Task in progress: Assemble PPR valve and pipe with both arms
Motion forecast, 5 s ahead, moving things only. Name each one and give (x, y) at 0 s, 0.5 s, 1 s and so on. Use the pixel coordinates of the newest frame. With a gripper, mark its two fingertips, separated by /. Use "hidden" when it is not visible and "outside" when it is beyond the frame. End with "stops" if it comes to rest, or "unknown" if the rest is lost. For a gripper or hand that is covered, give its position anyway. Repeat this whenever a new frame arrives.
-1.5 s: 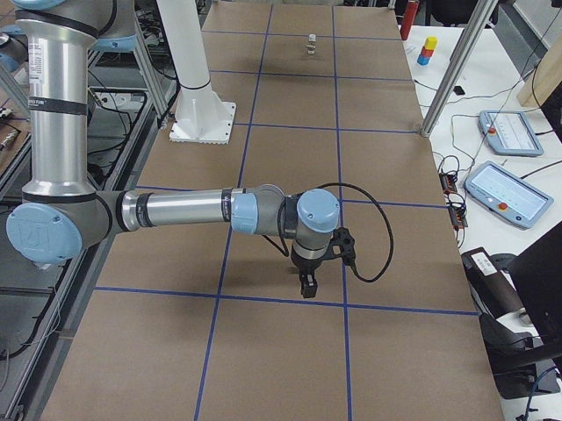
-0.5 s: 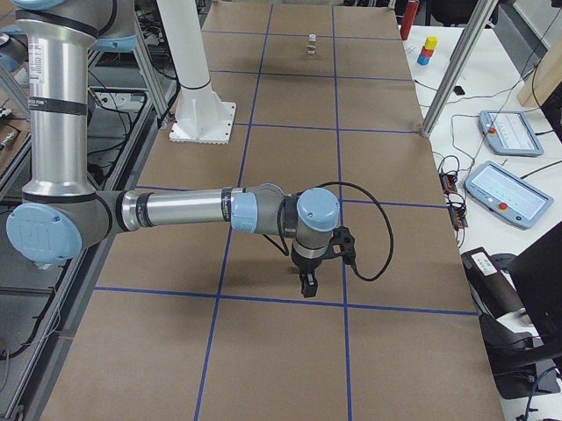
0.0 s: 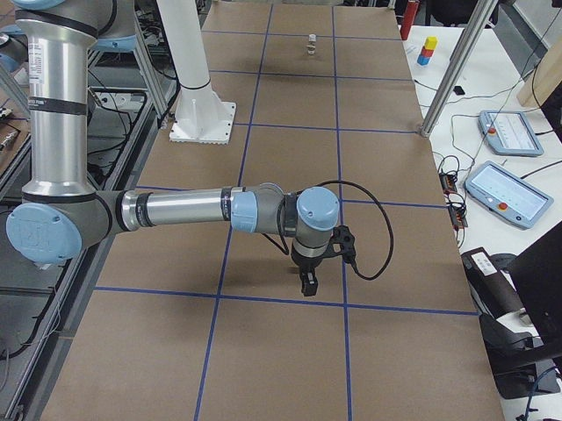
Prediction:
white PPR valve: (312, 44) (312, 44) (312, 44) (312, 44) (312, 44) (312, 44) (312, 44) (312, 44) (316, 58) (322, 80) (329, 102)
robot's left gripper: outside outside (312, 9)/(310, 17) (310, 29)/(309, 37) (309, 36)/(307, 44) (308, 40)/(306, 47) (308, 41)/(307, 48) (308, 44)/(307, 48) (315, 43)/(314, 47) (321, 63)/(321, 68) (326, 97)/(327, 102)
robot's right gripper: (300, 259)/(306, 290) (300, 258)/(307, 289) (301, 258)/(308, 288) (302, 257)/(309, 288) (302, 257)/(309, 288) (302, 257)/(309, 288) (302, 257)/(309, 288) (302, 257)/(309, 288) (305, 251)/(312, 281) stops

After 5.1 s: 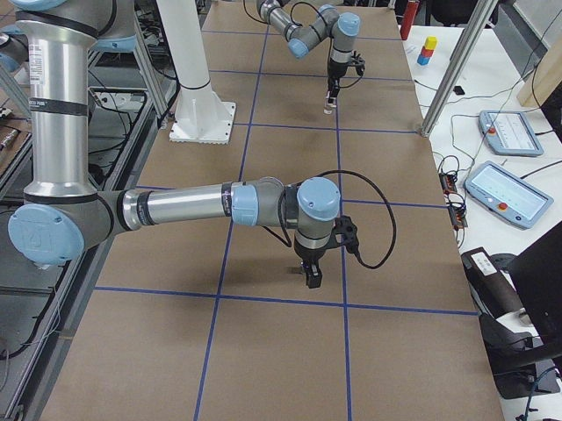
white PPR valve: (329, 104) (325, 112) (321, 120) stops
robot's left gripper: (326, 98)/(327, 104) (321, 109)/(322, 115) (318, 116)/(318, 122) (319, 113)/(319, 123) (321, 109)/(322, 121) (322, 74)/(320, 84) (323, 35)/(319, 43) (324, 25)/(319, 34) stops
robot's right gripper: (303, 252)/(310, 282) (304, 250)/(311, 280) (304, 250)/(311, 280) (304, 250)/(312, 280) (306, 249)/(314, 279) (313, 240)/(321, 269) (316, 246)/(325, 273) (311, 251)/(319, 276) (304, 251)/(312, 276) (301, 253)/(309, 277) (300, 260)/(306, 279)

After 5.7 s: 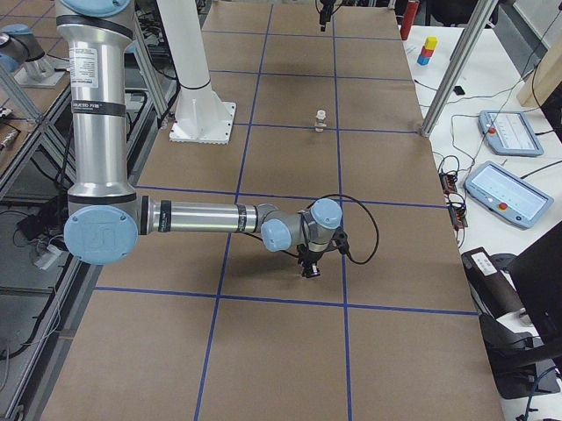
small metal pipe fitting: (305, 268) (311, 260) (318, 225) (324, 173) (330, 122) (327, 111) (321, 105) stops
robot's left gripper: (324, 26)/(319, 35) (324, 26)/(319, 35) (324, 24)/(319, 33) (327, 12)/(321, 21) (325, 11)/(319, 20) (326, 15)/(321, 24) stops
robot's right gripper: (301, 263)/(305, 275) (305, 263)/(307, 270) (326, 230)/(329, 237) (344, 165)/(346, 171) (329, 117)/(330, 122) (323, 98)/(323, 103) (319, 103)/(319, 107) stops

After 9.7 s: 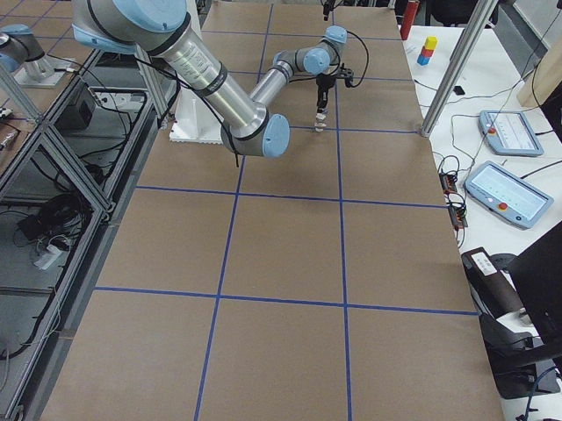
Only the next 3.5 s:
robot's left gripper: (327, 16)/(322, 25) (327, 14)/(322, 23) (329, 6)/(324, 14) outside/(320, 4) outside stops
robot's right gripper: (319, 107)/(319, 113) (325, 84)/(325, 98) (334, 115)/(335, 133) (329, 197)/(336, 221) (317, 245)/(322, 273) (316, 263)/(320, 292) (313, 269)/(316, 299) (315, 267)/(317, 298)

